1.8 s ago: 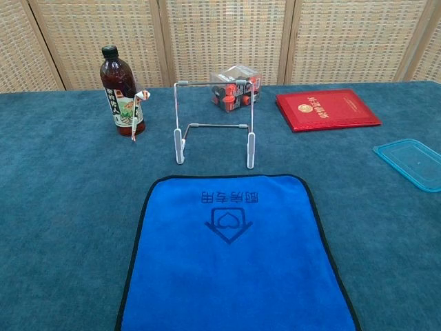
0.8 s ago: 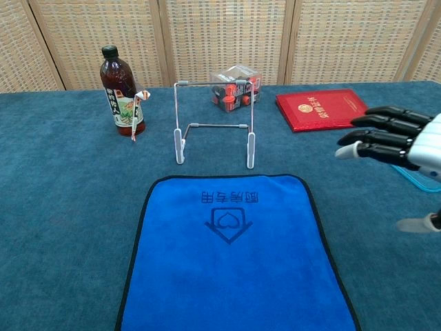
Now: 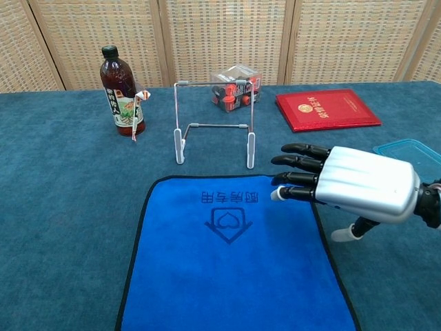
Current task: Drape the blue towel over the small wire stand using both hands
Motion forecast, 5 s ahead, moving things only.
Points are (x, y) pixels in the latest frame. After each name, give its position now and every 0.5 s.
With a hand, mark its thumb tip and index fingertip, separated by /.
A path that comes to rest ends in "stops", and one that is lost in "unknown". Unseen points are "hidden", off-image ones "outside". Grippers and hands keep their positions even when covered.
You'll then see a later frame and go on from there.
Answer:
left robot hand: outside outside outside outside outside outside outside outside (37, 209)/(82, 164) (92, 221)/(127, 192) (114, 231)/(144, 211)
right robot hand: (332, 237)/(272, 198) (340, 235)/(280, 200) (332, 239)/(270, 207) (318, 237)/(256, 204) (304, 231)/(251, 199) (295, 226)/(249, 201) (292, 227)/(266, 214) (291, 229)/(278, 222) (290, 226)/(280, 220) (286, 223)/(276, 217) (283, 221)/(272, 216)

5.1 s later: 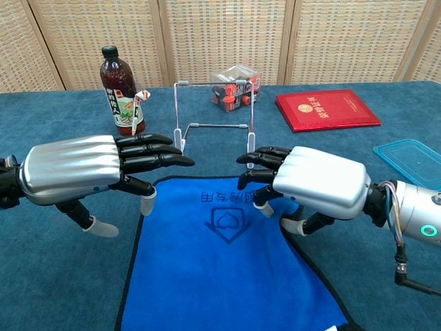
blue towel with black trim: (229, 254) (228, 253) (228, 253) (228, 253) (229, 252) (230, 252) (231, 252) (231, 249) (226, 225) (227, 179) (224, 148)
left robot hand: (116, 233)/(145, 214) (134, 240)/(163, 221) (127, 248)/(156, 232) (134, 250)/(164, 234) (141, 248)/(170, 233) (154, 240)/(173, 234) (156, 238)/(170, 235) (158, 226)/(171, 223) (158, 186)/(173, 179) (159, 138)/(175, 128) (160, 107)/(175, 96)
right robot hand: (282, 221)/(271, 216) (278, 218)/(267, 212) (278, 217)/(267, 212) (277, 219)/(266, 212) (276, 216)/(265, 210) (277, 217)/(267, 211) (279, 217)/(268, 211) (280, 206)/(269, 199) (276, 172)/(264, 164) (268, 114)/(258, 103) (266, 82)/(258, 70)

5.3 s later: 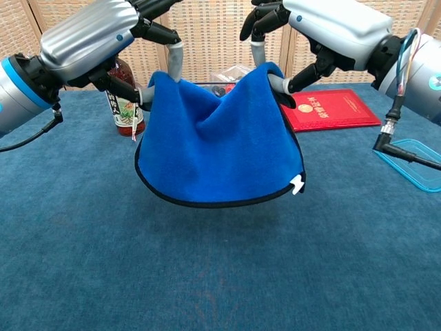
blue towel with black trim: (220, 139) (226, 108) (221, 81) (218, 71) (212, 81) (216, 92) (218, 97) (216, 101) (212, 104) (209, 106) (207, 108)
left robot hand: (159, 93)/(174, 81) (169, 66)/(183, 54) (179, 33)/(192, 21) (177, 25)/(189, 14) (170, 34)/(178, 25) (167, 50)/(174, 41) (156, 62)/(163, 53) (149, 73)/(157, 64) (141, 81)/(149, 70) (138, 85)/(146, 73) (137, 87)/(145, 75)
right robot hand: (267, 77)/(260, 66) (269, 48)/(265, 37) (263, 22)/(261, 9) (258, 15)/(259, 2) (256, 35)/(255, 24) (267, 52)/(266, 41) (275, 66)/(274, 55) (276, 70)/(276, 60) (272, 74)/(272, 65) (270, 78)/(269, 68) (264, 79)/(264, 69)

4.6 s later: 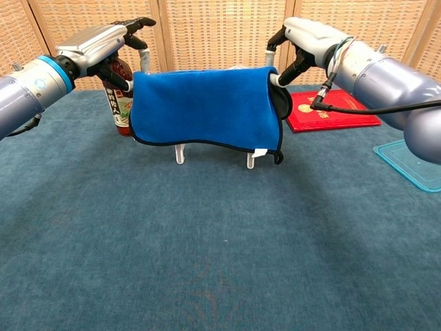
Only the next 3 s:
blue towel with black trim: (209, 106) (206, 108) (199, 116) (197, 120) stops
left robot hand: (138, 86)/(145, 74) (137, 88)/(145, 75) (137, 91)/(153, 71) (134, 102)/(159, 42) (120, 102)/(148, 34) (91, 89)/(117, 8) outside
right robot hand: (269, 79)/(269, 68) (263, 79)/(263, 69) (263, 93)/(256, 60) (272, 94)/(265, 55) (290, 90)/(282, 50) (314, 87)/(303, 44) (383, 103)/(367, 47)

